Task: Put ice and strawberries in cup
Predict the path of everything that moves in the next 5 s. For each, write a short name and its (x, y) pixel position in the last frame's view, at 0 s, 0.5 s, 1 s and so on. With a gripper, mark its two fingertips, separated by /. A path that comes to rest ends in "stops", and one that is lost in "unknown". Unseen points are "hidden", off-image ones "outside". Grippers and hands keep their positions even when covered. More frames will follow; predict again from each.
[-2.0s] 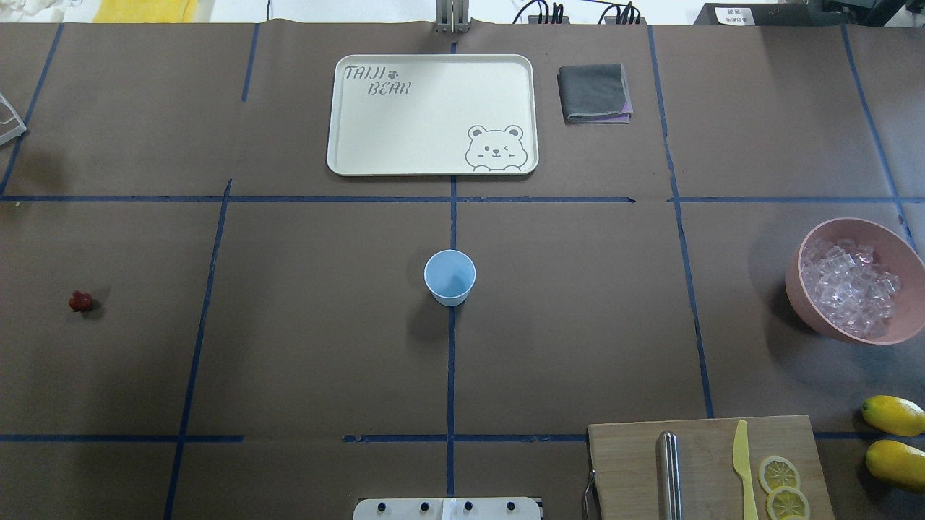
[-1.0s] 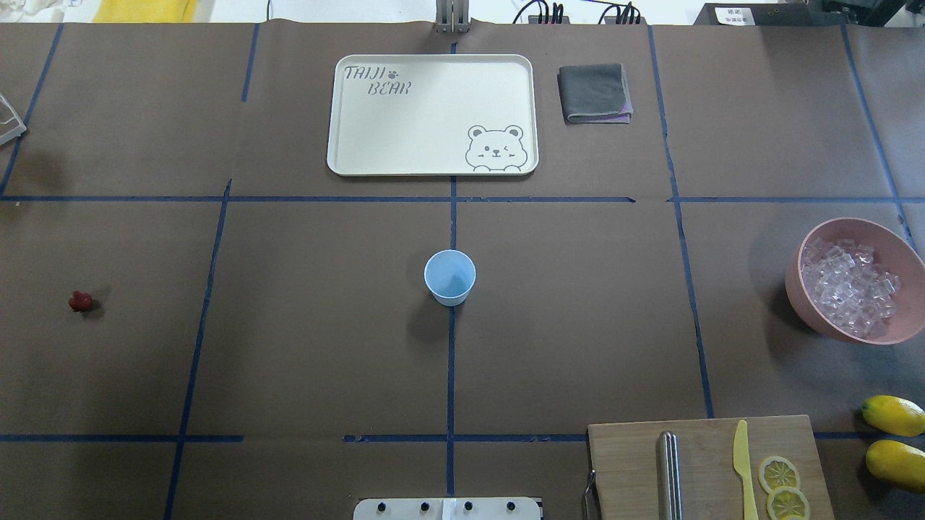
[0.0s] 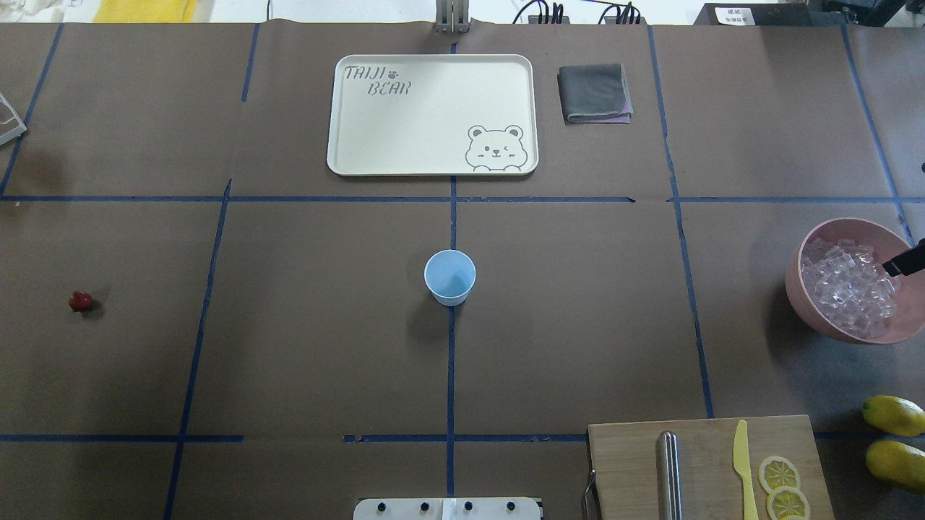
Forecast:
clear ice cube: (873, 295) (873, 295) (873, 295) (873, 295) (873, 295) (875, 276) (809, 261) (647, 256) (485, 250) (449, 256) (448, 277)
right gripper: (885, 266)/(893, 274) (866, 283)/(876, 293) (864, 289)/(873, 298) (862, 294)/(872, 303) (869, 291)/(876, 300) (872, 272)/(880, 280) (804, 257)/(814, 265) (640, 252)/(654, 260) (477, 247)/(494, 255) (439, 254)/(459, 259) (428, 260)/(462, 267)

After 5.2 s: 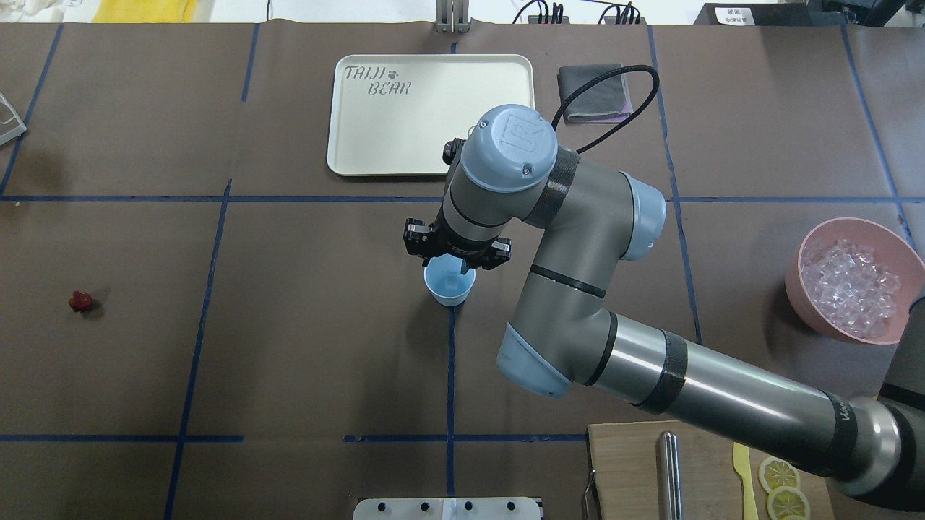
clear ice cube: (838, 295) (838, 295) hidden (838, 295) (838, 295) (838, 295) (838, 295) (838, 295) (838, 295) (836, 285) (775, 247)
right gripper: (426, 261)/(465, 270) (454, 246)/(505, 258) (632, 202)/(679, 217) (792, 237)/(804, 245) (819, 260)/(829, 268) (819, 275)/(829, 283) (820, 288)/(830, 297) (826, 290)/(834, 299) (833, 290)/(840, 299) (832, 281)/(839, 290) (770, 242)/(780, 250)

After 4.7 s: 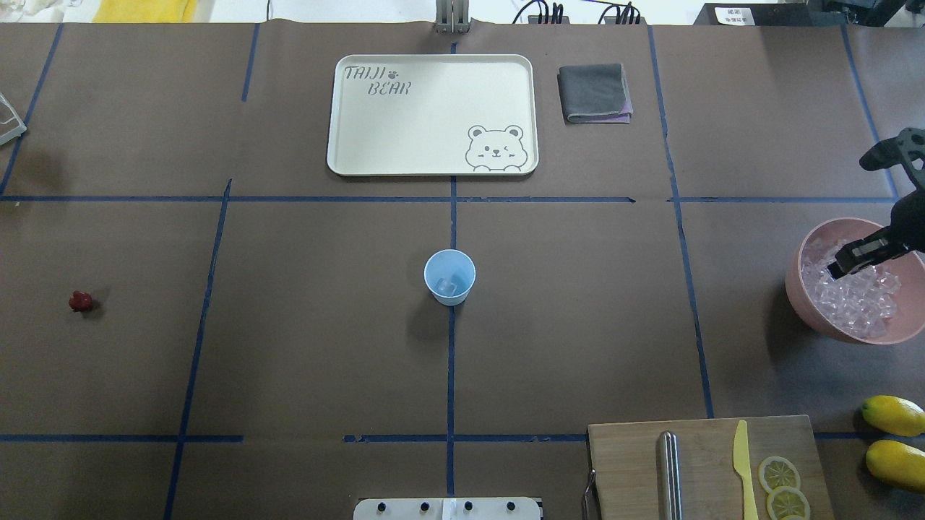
clear ice cube: (834, 273) (721, 222) (569, 228) (468, 248) (459, 264) (455, 278) stops
right gripper: (830, 269)/(837, 277) (715, 218)/(728, 225) (561, 224)/(578, 231) (460, 245)/(478, 252) (450, 260)/(470, 266) (441, 259)/(478, 270) (551, 215)/(592, 228) (758, 213)/(800, 220) (831, 243)/(842, 252) (830, 258)/(839, 267) (823, 272)/(831, 281)

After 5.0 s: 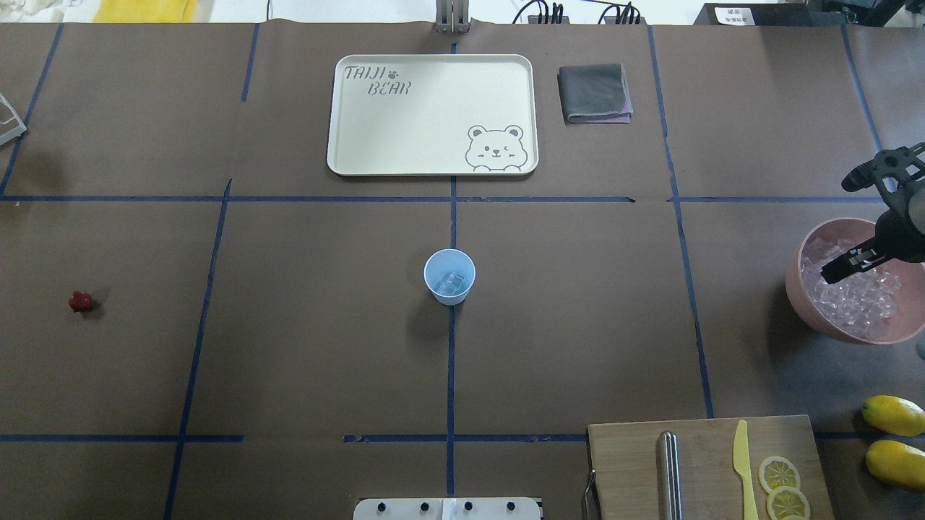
clear ice cube: (832, 277) (832, 277) (833, 275) (827, 266) (721, 239) (572, 230) (479, 248) (462, 262) (447, 274) stops
right gripper: (822, 273)/(831, 282) (823, 275)/(832, 284) (827, 272)/(835, 281) (823, 262)/(831, 271) (716, 238)/(731, 244) (564, 231)/(583, 235) (469, 247)/(488, 253) (450, 259)/(478, 267) (437, 264)/(478, 275) (443, 260)/(494, 273) (525, 229)/(589, 247)

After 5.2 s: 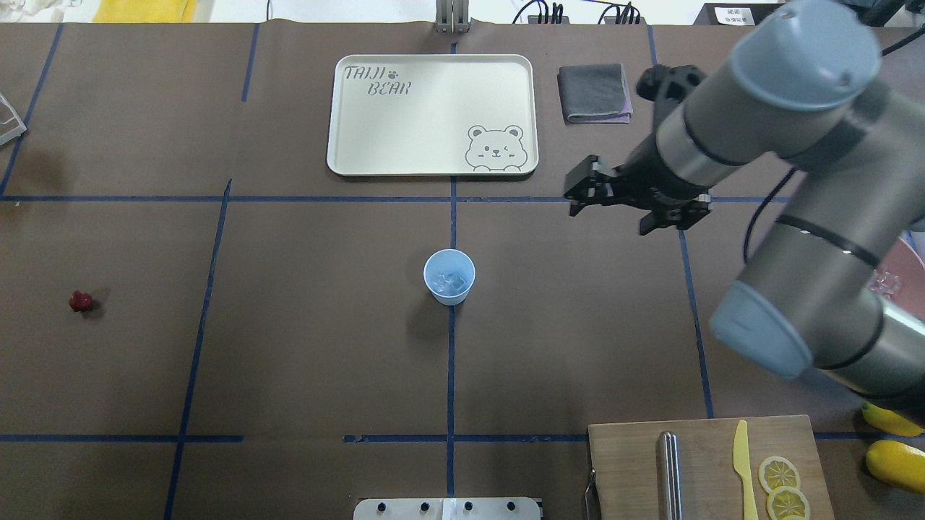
red strawberry: (81, 302) (81, 302) (81, 302) (81, 302) (81, 302) (81, 302) (120, 296) (212, 283) (304, 269) (372, 267) (425, 272)
left gripper: outside outside (69, 264)/(53, 257) (87, 282)/(70, 275) (94, 293)/(73, 287) (99, 300)/(74, 296) (138, 299)/(114, 296) (227, 284)/(206, 283) (315, 270)/(297, 269) (381, 267)/(365, 267) (434, 271)/(419, 272)
right gripper: (571, 212)/(642, 233) (789, 210)/(854, 215) (912, 215)/(922, 225) outside outside outside outside outside outside outside outside

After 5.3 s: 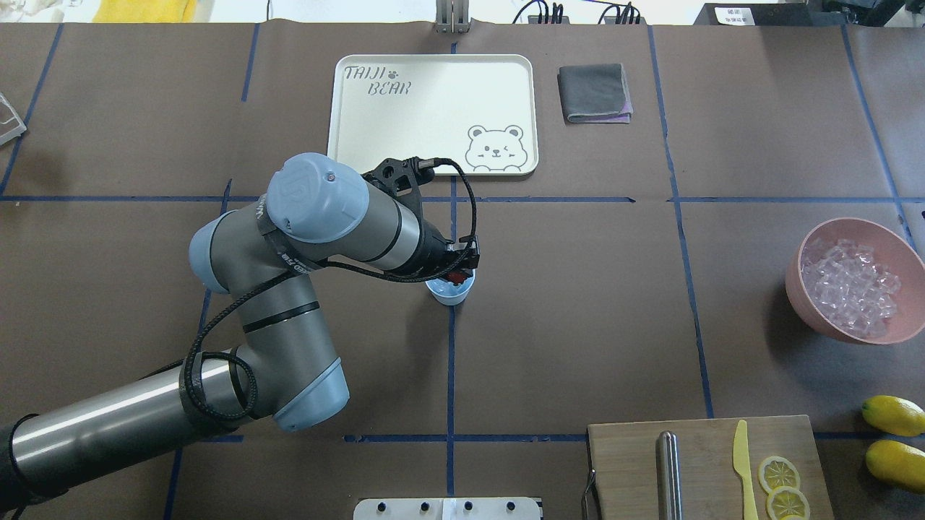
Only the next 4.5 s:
left gripper: (465, 273)/(451, 274) (392, 234)/(371, 239) (318, 195)/(290, 204) (209, 160)/(176, 169) outside outside outside outside outside outside

